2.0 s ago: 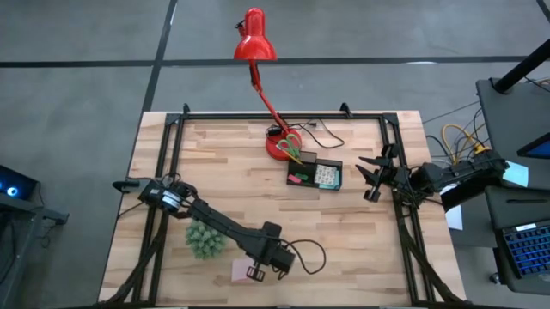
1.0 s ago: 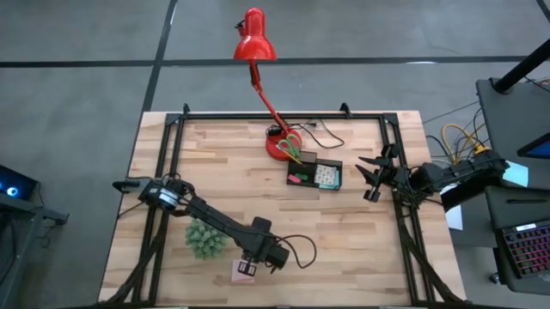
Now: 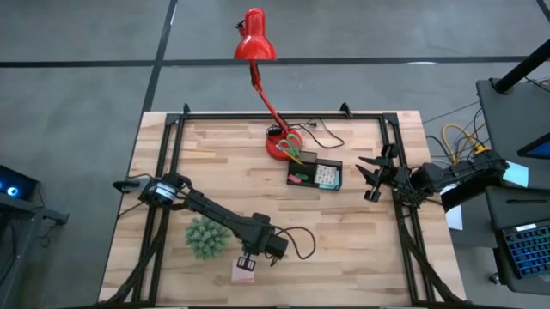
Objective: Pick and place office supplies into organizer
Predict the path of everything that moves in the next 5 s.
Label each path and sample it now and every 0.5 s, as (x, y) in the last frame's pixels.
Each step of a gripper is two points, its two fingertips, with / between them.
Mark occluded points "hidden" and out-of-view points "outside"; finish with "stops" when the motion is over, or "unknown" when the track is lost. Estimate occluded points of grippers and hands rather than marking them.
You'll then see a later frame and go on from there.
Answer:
robot's left gripper: (252, 249)/(252, 249) (255, 248)/(255, 248) (254, 243)/(254, 243) (261, 218)/(261, 218) (230, 188)/(230, 188) (211, 169)/(211, 169) stops
robot's right gripper: (356, 164)/(358, 158) (356, 164)/(358, 158) (356, 164)/(358, 158) (355, 165)/(357, 159) (343, 170)/(345, 163) (301, 183)/(305, 171) (278, 204)/(280, 192) (279, 225)/(281, 214) (279, 232)/(281, 221) (287, 231)/(290, 221) (291, 233)/(293, 224)

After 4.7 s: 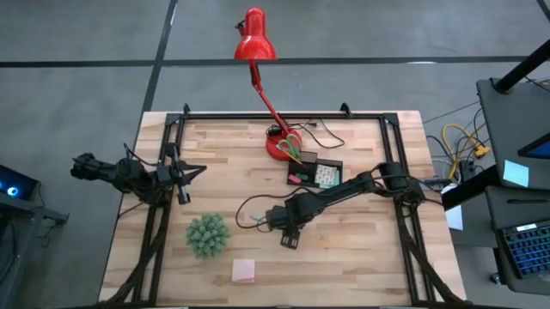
teal pen: (274, 225) (274, 225) (274, 225) (274, 223) (276, 225) (288, 209) (301, 193) (313, 177) (314, 164) (315, 162) (316, 160)
robot's right gripper: (290, 231)/(292, 221) (292, 232)/(294, 224) (294, 231)/(295, 228) (294, 231)/(294, 230) (293, 229)/(293, 229) (297, 220)/(297, 220) (322, 196)/(322, 196) (340, 177)/(340, 176) (340, 169)/(340, 168) (341, 167)/(341, 166) (341, 164)/(341, 164)

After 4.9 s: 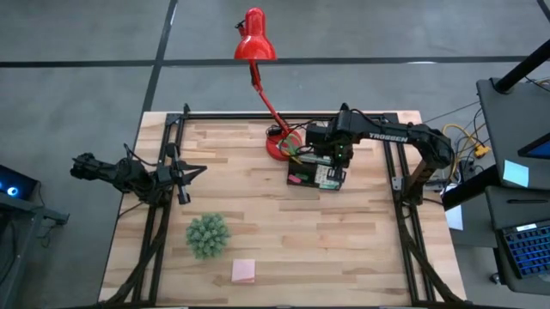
teal pen: (316, 160) (316, 159) (316, 159) (315, 158) (312, 151) (308, 148) (308, 156) (308, 156) (308, 154) (307, 142) (303, 138)
robot's right gripper: (341, 164)/(341, 164) (340, 164)/(340, 164) (341, 160)/(341, 160) (341, 157)/(341, 157) (330, 153)/(330, 153) (322, 157)/(323, 147) (320, 165)/(321, 154) (319, 165)/(319, 156) (320, 161)/(320, 161) (317, 154)/(317, 154) (303, 136)/(303, 136)

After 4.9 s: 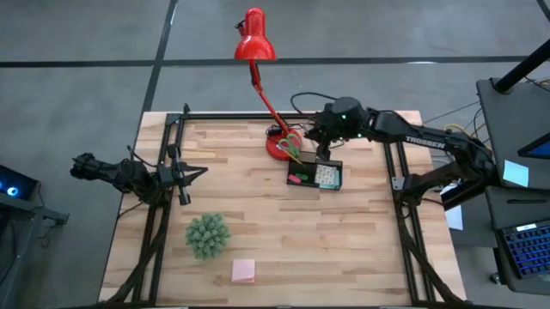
teal pen: (303, 136) (302, 144) (301, 152) (300, 159) stops
robot's left gripper: (210, 171)/(210, 171) (210, 171)/(210, 171) (210, 171)/(210, 171) (210, 171)/(210, 171) (210, 171)/(210, 171) (211, 175)/(211, 175) (229, 184)/(229, 196) (257, 210)/(255, 223) (257, 245)/(254, 258) (248, 279)/(245, 292) (244, 277)/(243, 289)
robot's right gripper: (305, 136)/(305, 135) (303, 145)/(303, 144) (304, 149)/(305, 145) (300, 156)/(301, 149) (294, 190)/(294, 181) (310, 187)/(311, 182) (328, 173)/(329, 170) stops

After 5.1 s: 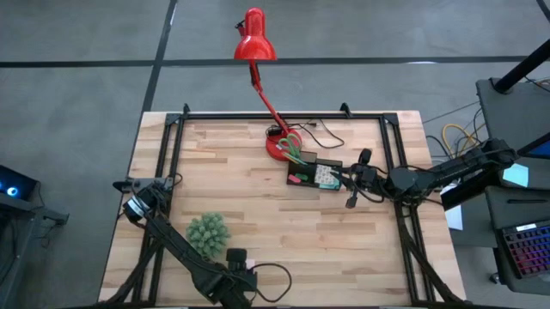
pink sticky note pad: (243, 270) (244, 268) hidden hidden hidden (270, 252) (295, 228) (311, 198) (322, 173) (321, 167) (322, 167)
robot's left gripper: (244, 277)/(243, 289) (243, 272)/(242, 284) (243, 276)/(242, 281) (242, 281)/(242, 281) (247, 276)/(247, 276) (264, 261)/(264, 261) (291, 236)/(291, 236) (306, 204)/(306, 204) (316, 178)/(316, 178) (314, 175)/(314, 175) (316, 173)/(316, 173)
robot's right gripper: (331, 171)/(331, 168) (331, 171)/(331, 168) (331, 171)/(331, 168) (331, 171)/(331, 168) (331, 171)/(331, 168) (331, 170)/(331, 168) (342, 155)/(343, 153) (346, 155)/(347, 153) (349, 153)/(350, 151) (338, 176)/(340, 165) (328, 188)/(329, 176)

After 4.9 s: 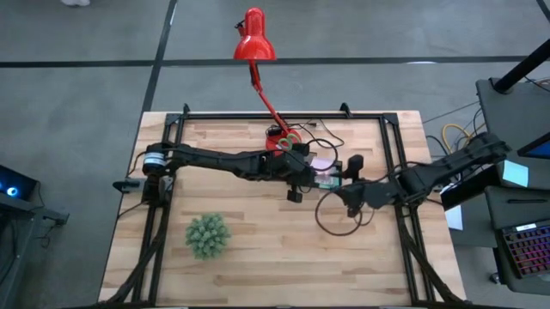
pink sticky note pad: (321, 167) (324, 168) (326, 170) (328, 171) (333, 171) (336, 172) (336, 173) (335, 169) (331, 169) (327, 171) (326, 173)
robot's left gripper: (316, 174)/(316, 174) (317, 175)/(317, 175) (321, 181)/(321, 181) (321, 180)/(321, 180) (318, 181)/(317, 186) (312, 176)/(310, 185) (308, 172)/(305, 181) stops
robot's right gripper: (329, 187)/(330, 175) (327, 188)/(327, 176) (328, 184)/(328, 174) (328, 180)/(328, 179) (333, 177)/(333, 177) (340, 180)/(340, 180) (339, 179)/(339, 179) (338, 173)/(338, 173) (335, 173)/(335, 173) (331, 173)/(331, 173) (326, 173)/(325, 169)

